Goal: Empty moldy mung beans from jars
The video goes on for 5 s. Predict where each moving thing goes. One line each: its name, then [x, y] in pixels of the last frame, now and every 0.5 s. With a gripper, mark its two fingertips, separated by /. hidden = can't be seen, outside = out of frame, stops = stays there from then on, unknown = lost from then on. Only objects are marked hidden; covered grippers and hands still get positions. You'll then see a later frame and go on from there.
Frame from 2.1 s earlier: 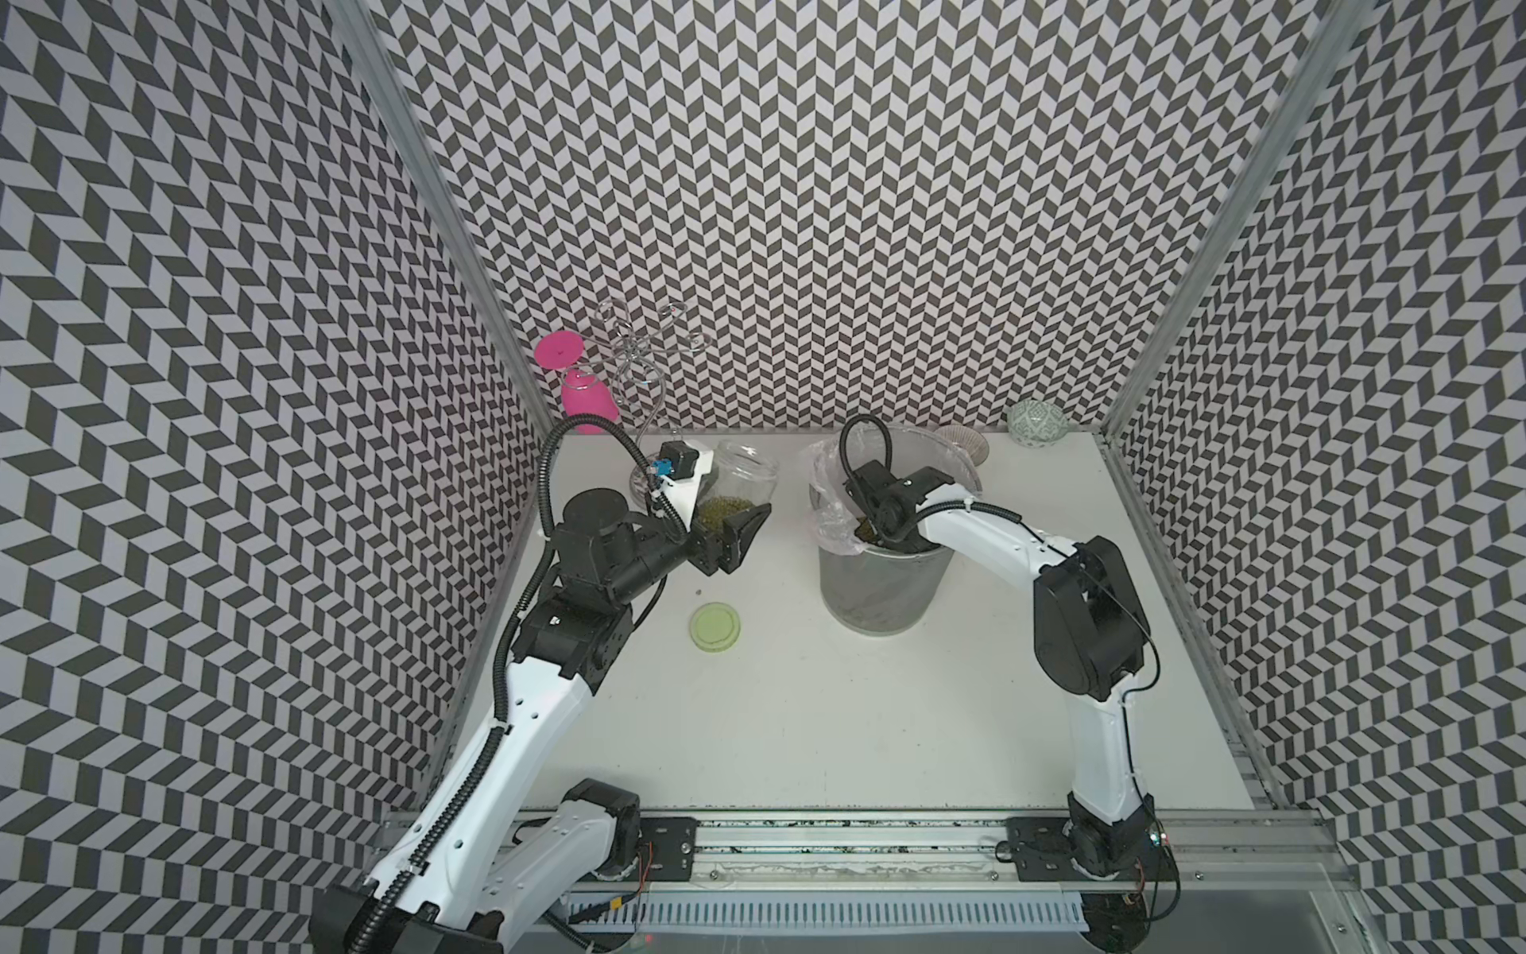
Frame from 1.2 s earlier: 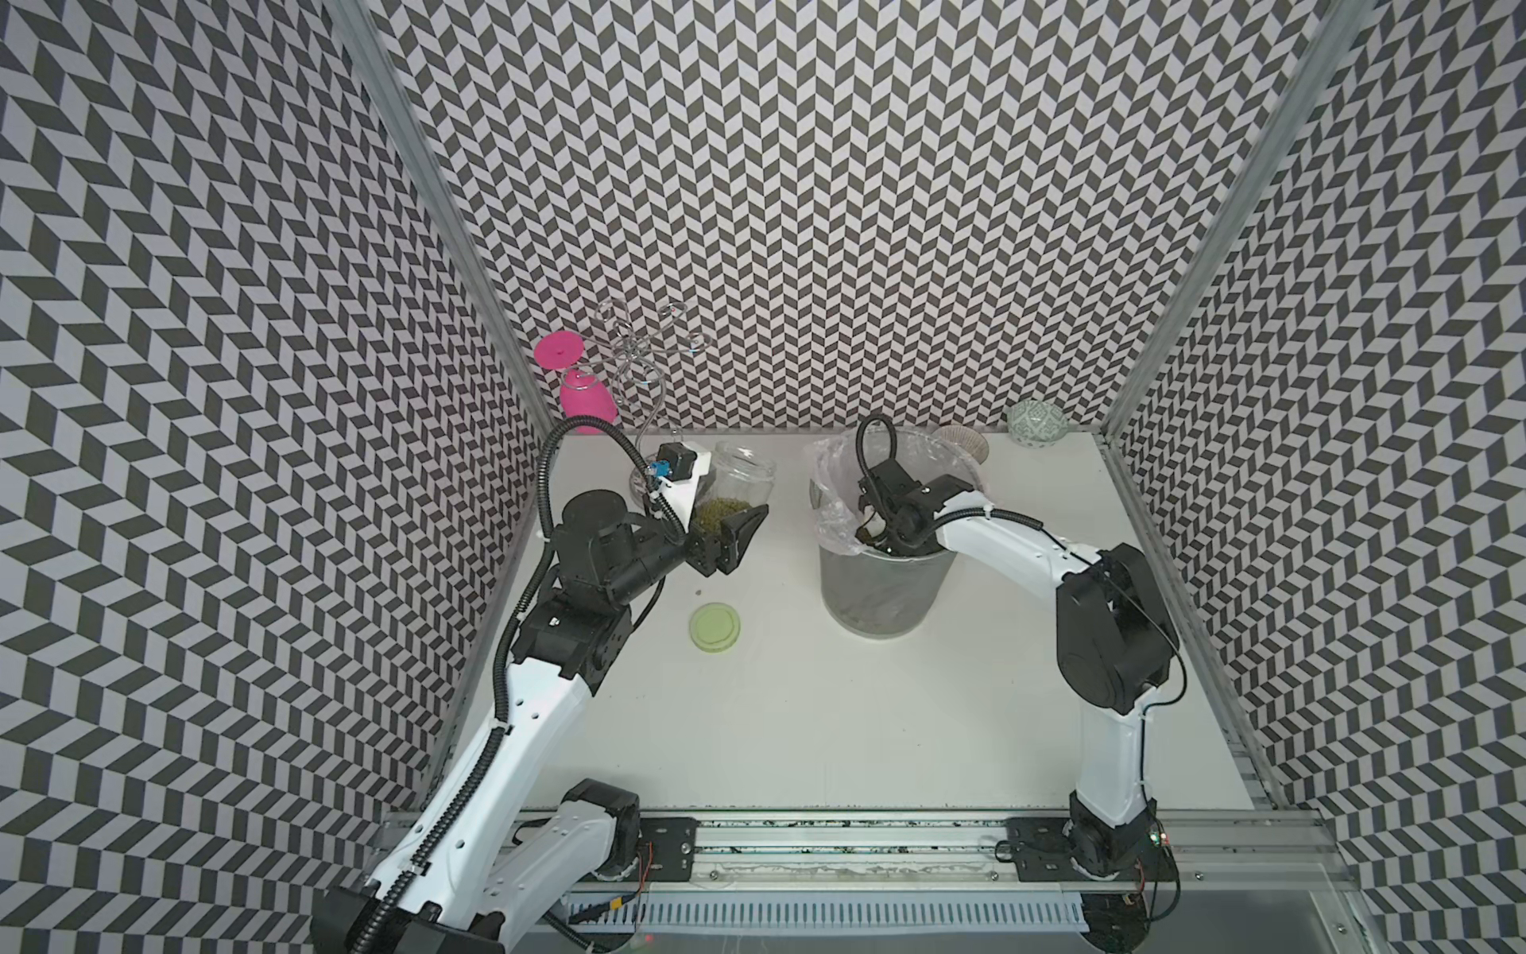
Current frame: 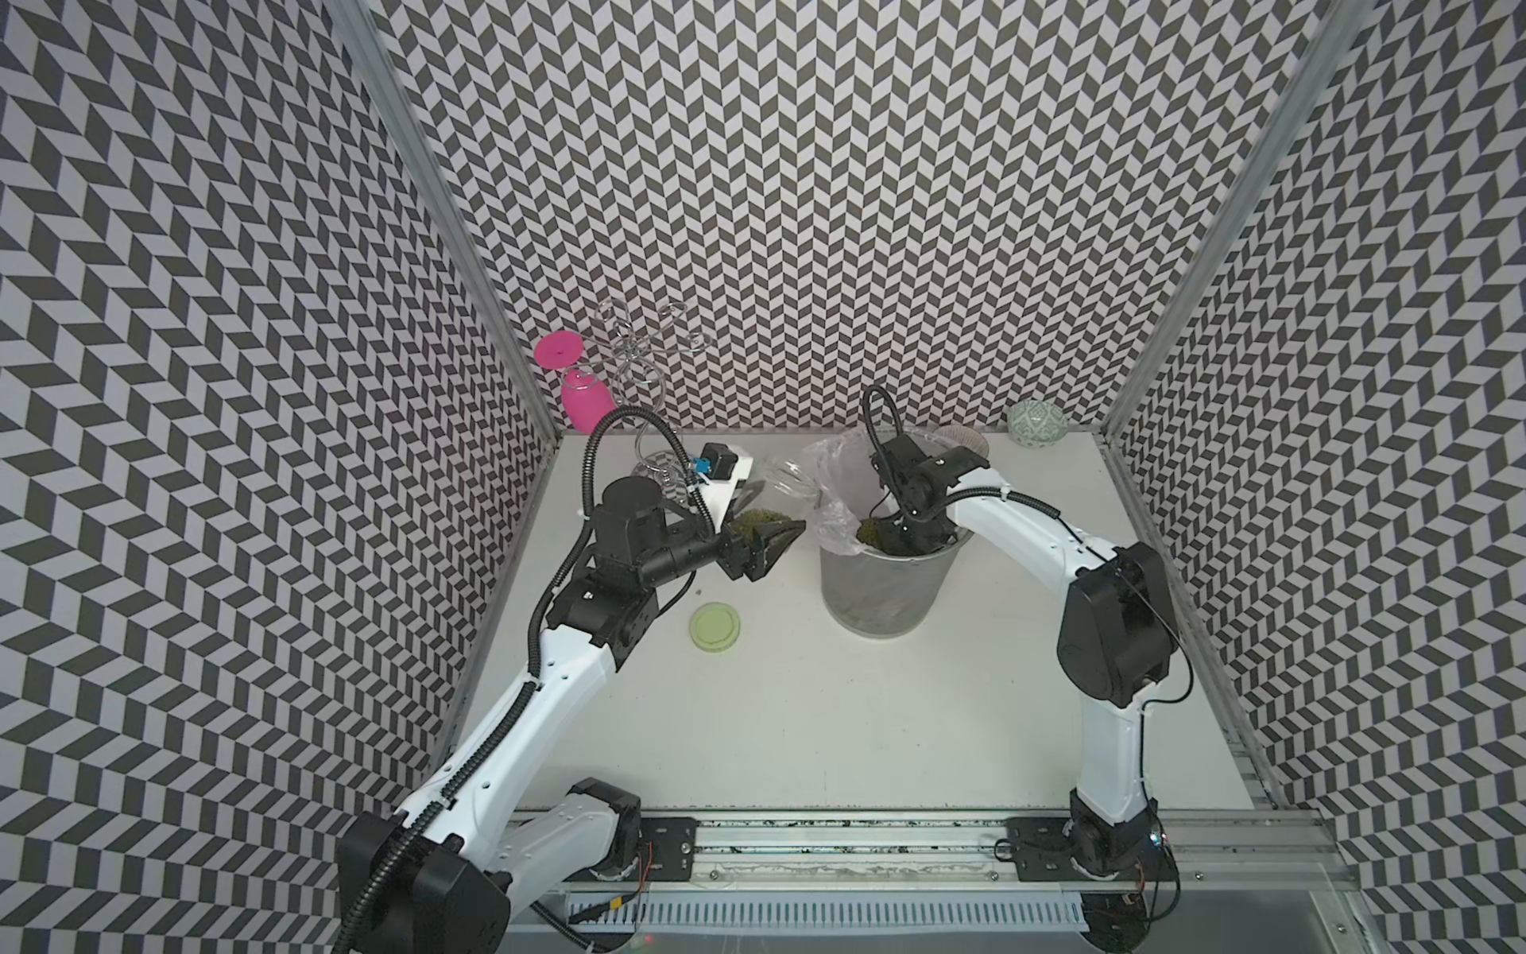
grey bin with plastic liner: [889, 529] [897, 532] [904, 535] [910, 537] [909, 538] [912, 545] stops
robot's right gripper: [892, 564]/[929, 553] [882, 603]/[927, 587] [891, 592]/[908, 588] [892, 574]/[904, 572] [895, 556]/[908, 554] [884, 561]/[897, 555] [873, 569]/[892, 561] [866, 591]/[907, 578] [862, 587]/[884, 581] [873, 582]/[884, 580] [876, 579]/[886, 577]

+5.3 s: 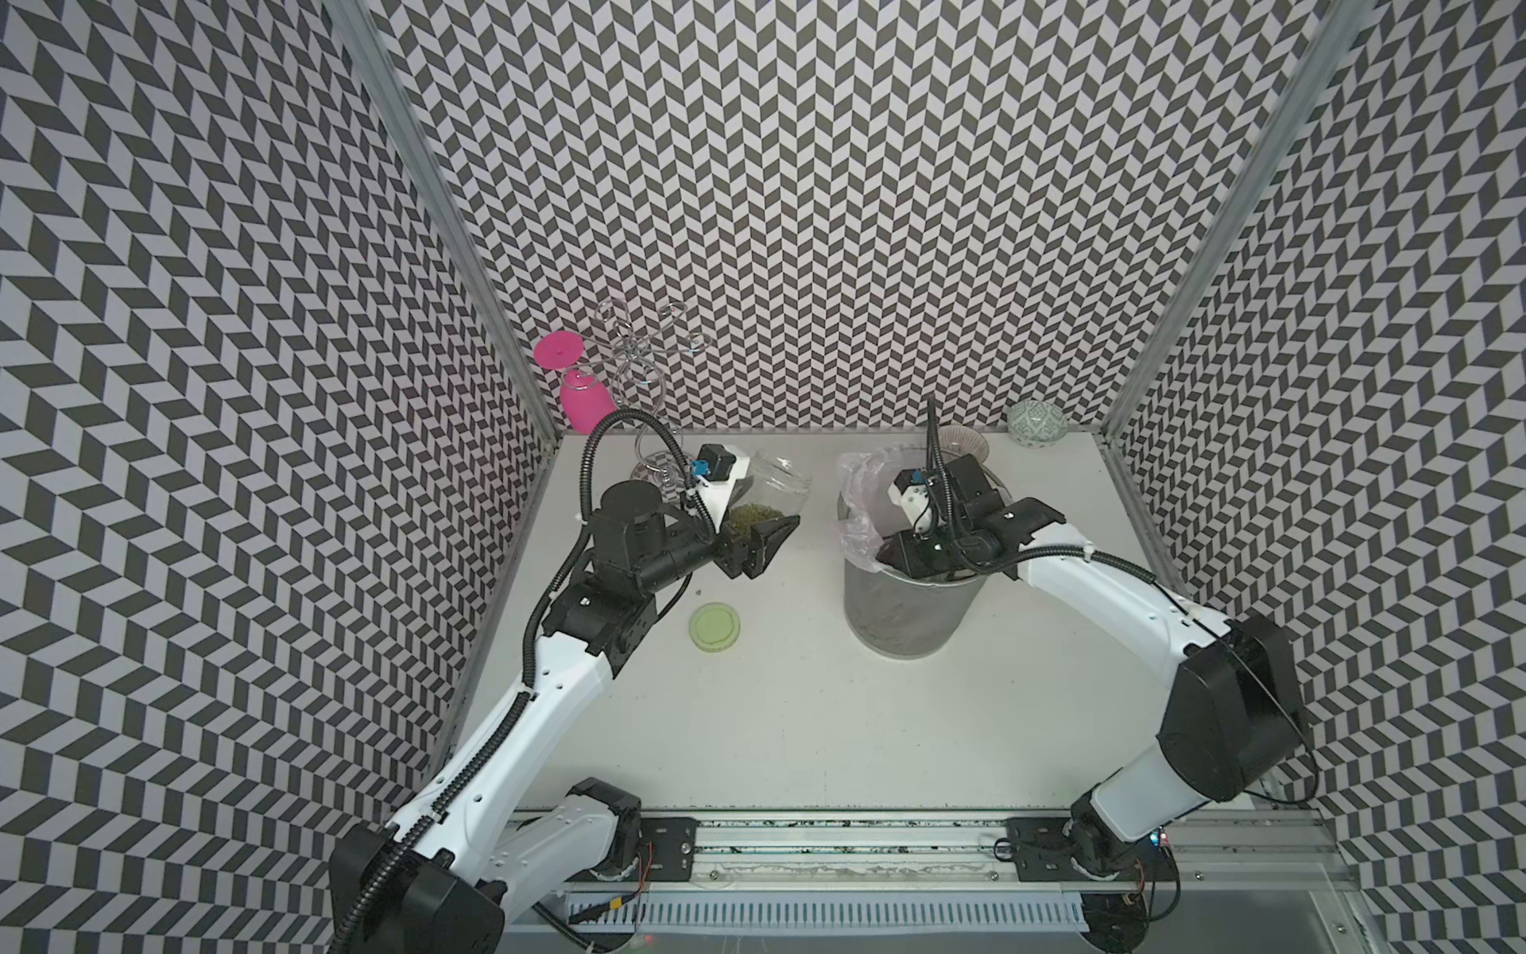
orange jar lid: hidden [908, 549] [932, 520] [923, 526] [908, 539] hidden hidden [932, 577] [932, 579] hidden hidden
robot's right gripper: [884, 561]/[895, 559] [901, 542]/[913, 540] [922, 510]/[933, 507] [920, 509]/[933, 505] [894, 520]/[907, 511] [914, 518]/[925, 508] [933, 489]/[953, 480] [915, 507]/[932, 499] [903, 554]/[936, 538] [897, 582]/[934, 565] [905, 588]/[936, 576]

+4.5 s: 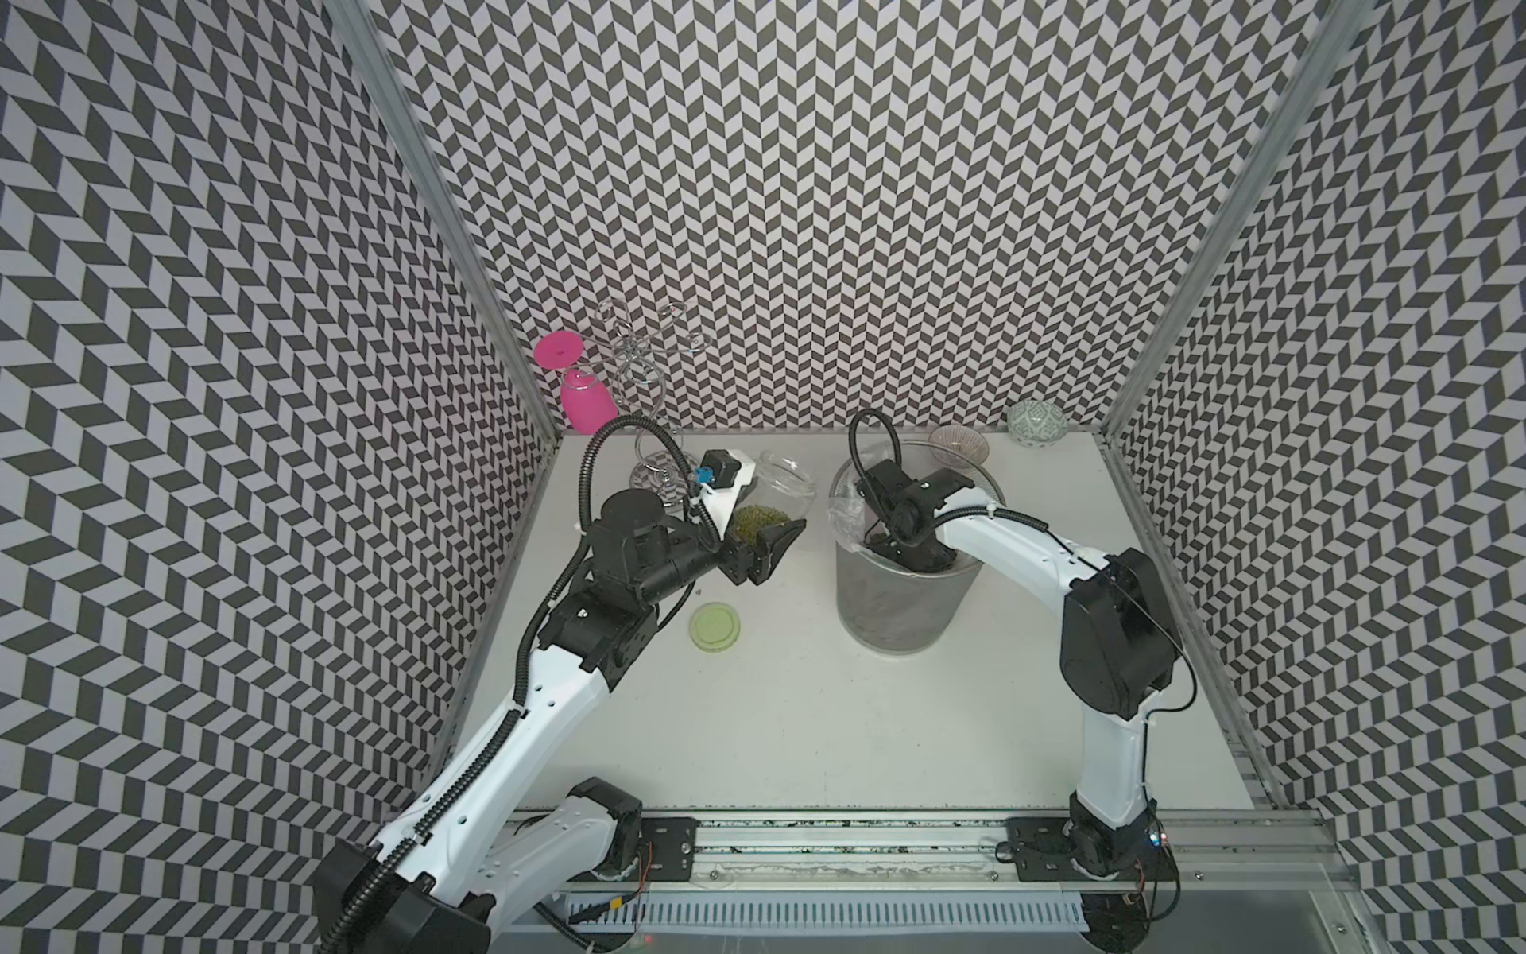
orange jar lid: hidden hidden hidden hidden hidden hidden [932, 558] hidden hidden hidden [898, 534]
robot's right gripper: [897, 582]/[934, 565] [905, 588]/[936, 576] [913, 571]/[922, 568] [908, 554]/[938, 545] [903, 581]/[939, 571] [909, 577]/[919, 574] [916, 541]/[927, 538] [898, 577]/[936, 567] [904, 573]/[923, 568] [891, 566]/[896, 565] [887, 537]/[890, 536]

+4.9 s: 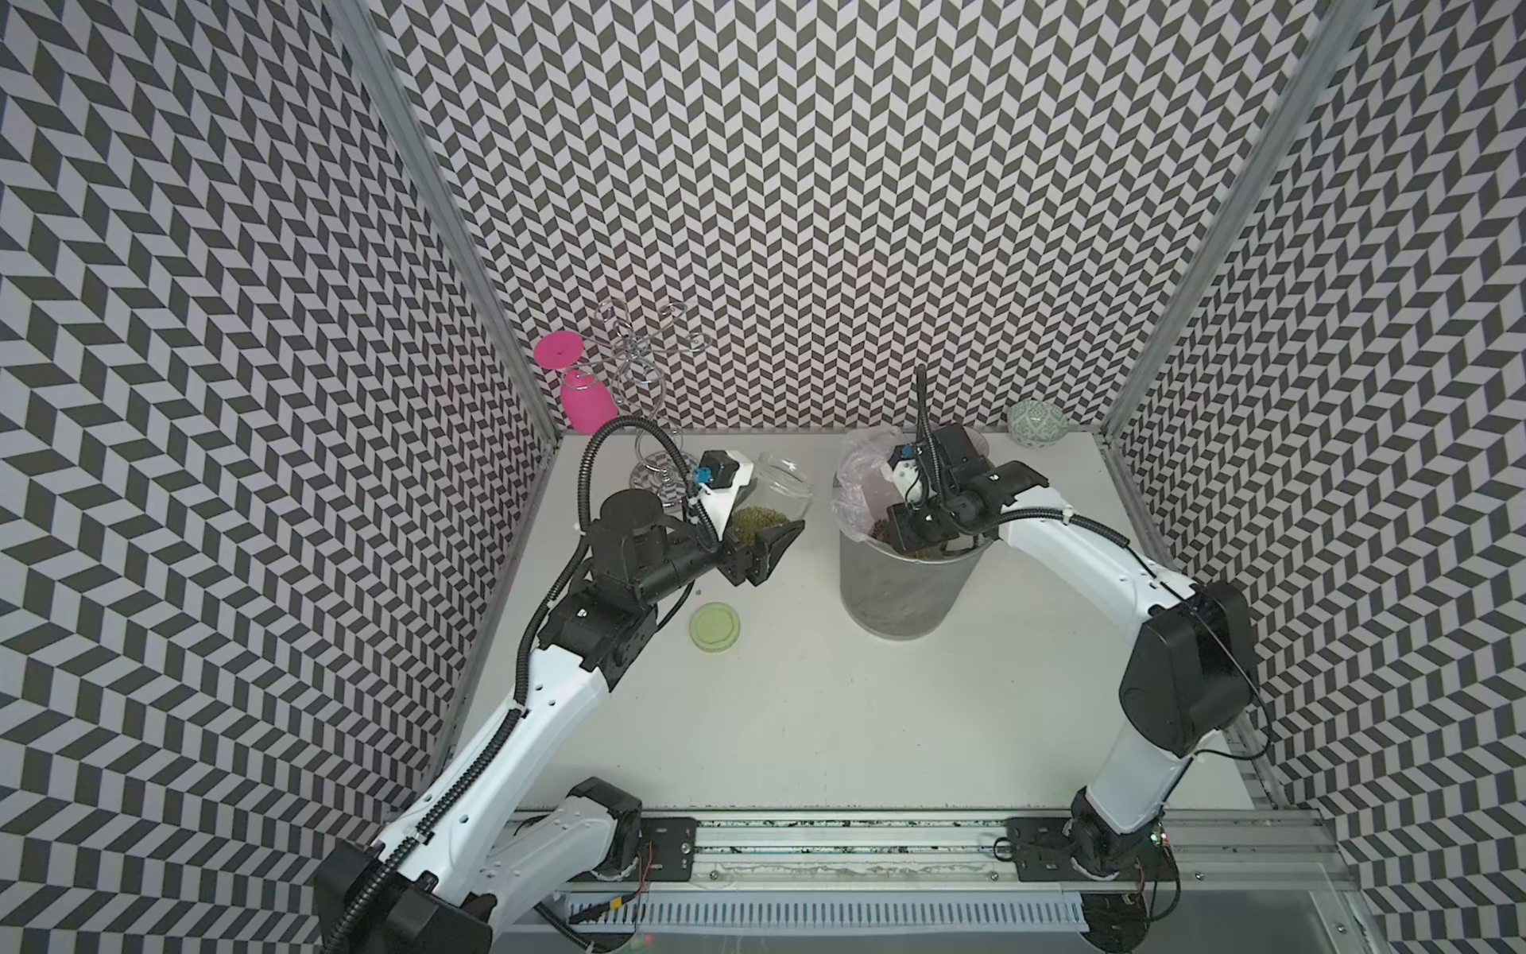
glass jar of mung beans: [772, 503] [772, 503] [772, 503] [772, 503] [772, 503] [776, 503] [786, 503] [795, 503] [802, 502] stops
orange jar lid: [899, 534] [894, 534] hidden hidden hidden [894, 514] [901, 500] [908, 486] [917, 473] [926, 461] [913, 467]
robot's left gripper: [758, 486]/[801, 523] [758, 486]/[801, 523] [757, 487]/[801, 524] [757, 487]/[801, 524] [757, 486]/[800, 524] [757, 487]/[800, 524] [768, 487]/[810, 526] [781, 483]/[824, 524] [787, 481]/[831, 522] stops
robot's right gripper: [886, 536]/[889, 535] [878, 545]/[905, 539] [868, 566]/[891, 558] [879, 558]/[884, 556] [881, 534]/[883, 533] [888, 521]/[890, 521] [902, 504]/[902, 504] [916, 488]/[915, 488] [928, 474]/[926, 475] [941, 456]/[939, 457] [930, 457]/[928, 458]

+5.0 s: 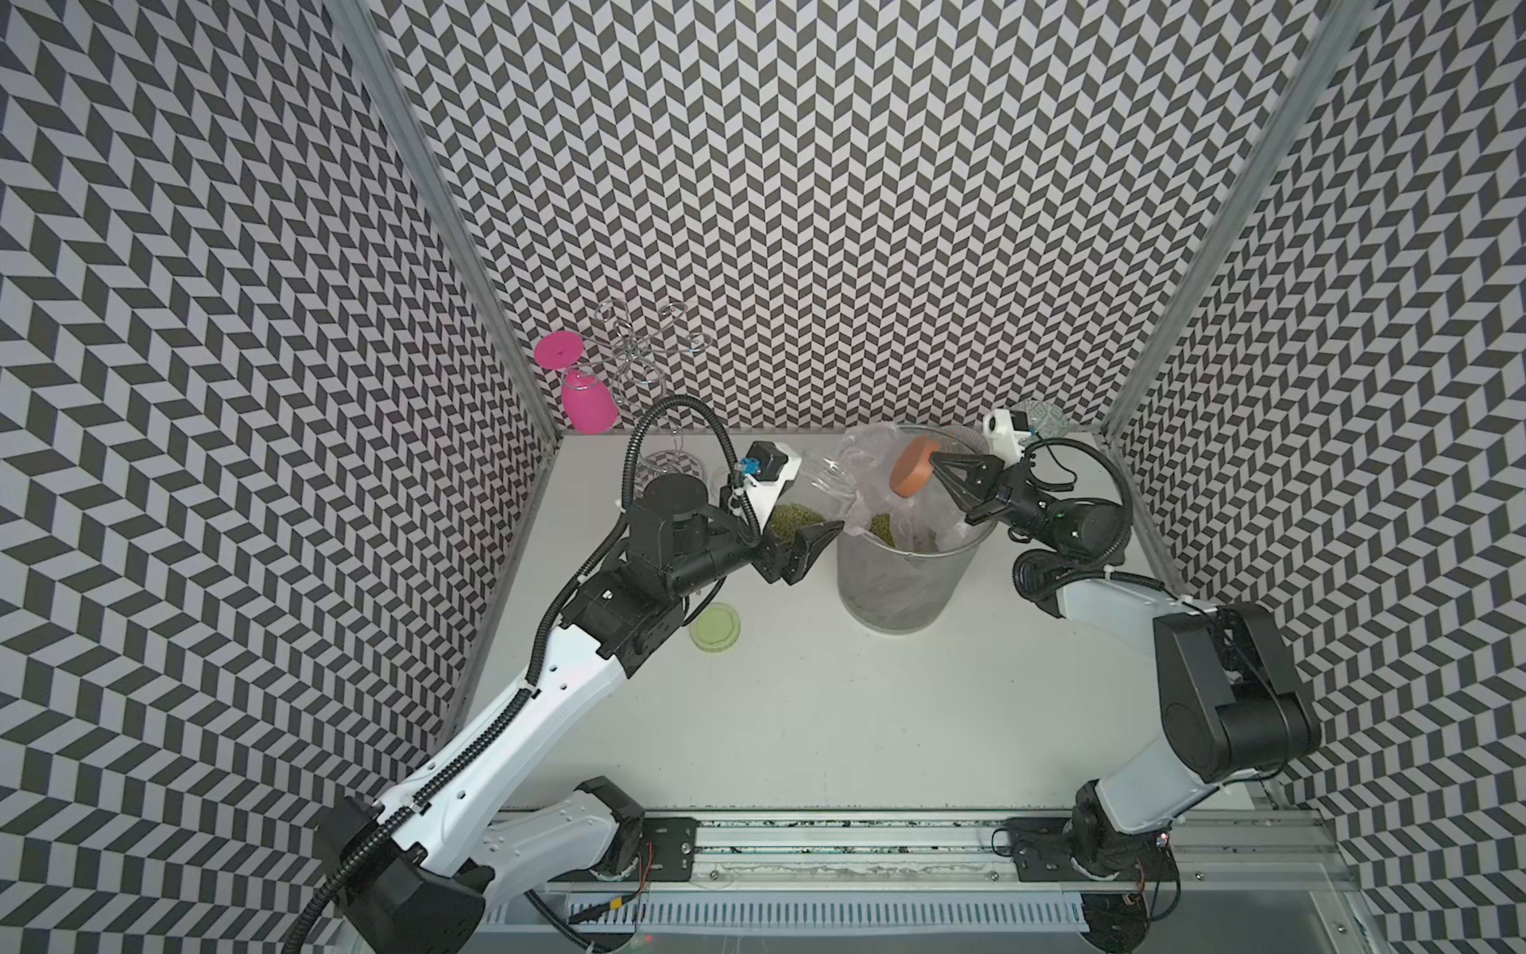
glass jar of mung beans: [813, 501] [811, 501] [811, 501] [811, 504] [811, 508] [813, 512] [815, 513] [815, 509] [834, 489] [854, 469] [868, 471]
orange jar lid: [913, 467] [897, 479] [899, 420] [897, 439] [894, 458] hidden [1053, 535] [1032, 587] stops
robot's left gripper: [796, 482]/[840, 524] [795, 480]/[839, 524] [795, 481]/[839, 525] [796, 485]/[840, 529] [795, 488]/[838, 534] [799, 490]/[840, 538] [804, 492]/[843, 541] [800, 495]/[839, 545] [803, 498]/[842, 546] [836, 442]/[875, 489] [860, 460]/[891, 508]
robot's right gripper: [930, 457]/[928, 458] [910, 473]/[909, 474] [897, 419]/[897, 419] [873, 481]/[875, 481] [879, 464]/[881, 463] [969, 452]/[972, 452] [1026, 533]/[1029, 533] [1006, 583]/[1009, 583] [996, 545]/[1035, 550] [969, 413]/[1007, 411] [906, 433]/[919, 423]

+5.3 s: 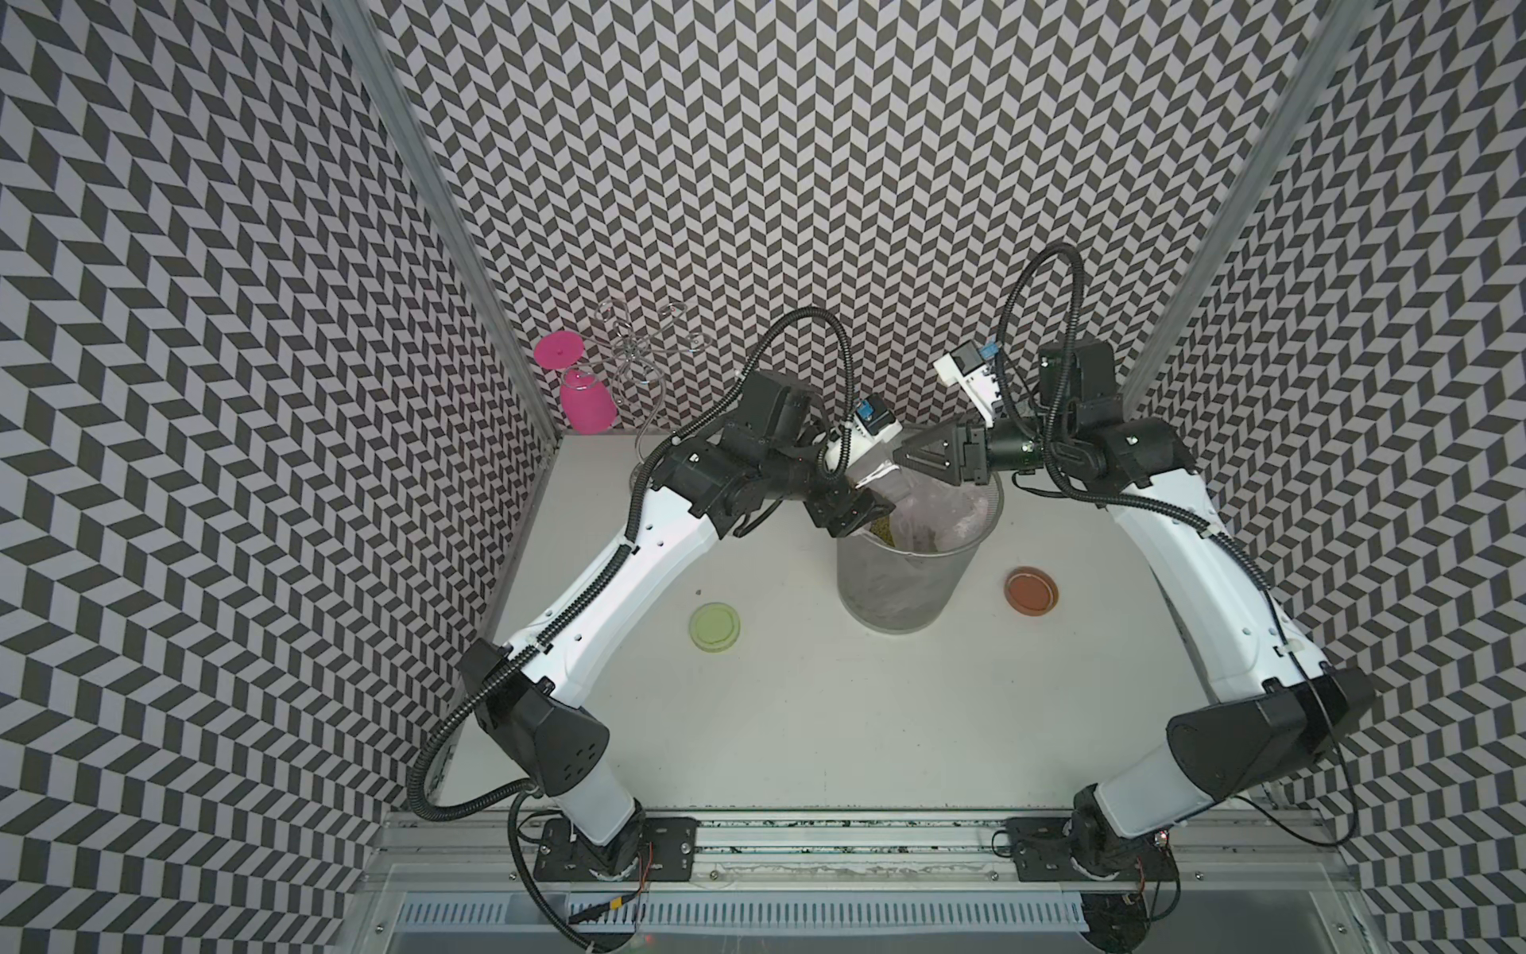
robot's left gripper: [861, 457]/[891, 507] [865, 464]/[891, 516] [870, 463]/[892, 518] [879, 467]/[895, 525] [877, 447]/[902, 515] [845, 396]/[898, 448] [854, 437]/[897, 411] [877, 480]/[904, 438] [892, 478]/[910, 433] [895, 472]/[911, 426] [897, 465]/[909, 424]
robot's right gripper: [895, 456]/[903, 447] [890, 473]/[891, 470] [889, 490]/[888, 484] [890, 496]/[889, 493] [906, 486]/[905, 485] [918, 473]/[917, 472] [901, 467]/[901, 464] [896, 463]/[897, 460] [887, 469]/[889, 465] [885, 476]/[886, 472] [884, 482]/[886, 478]

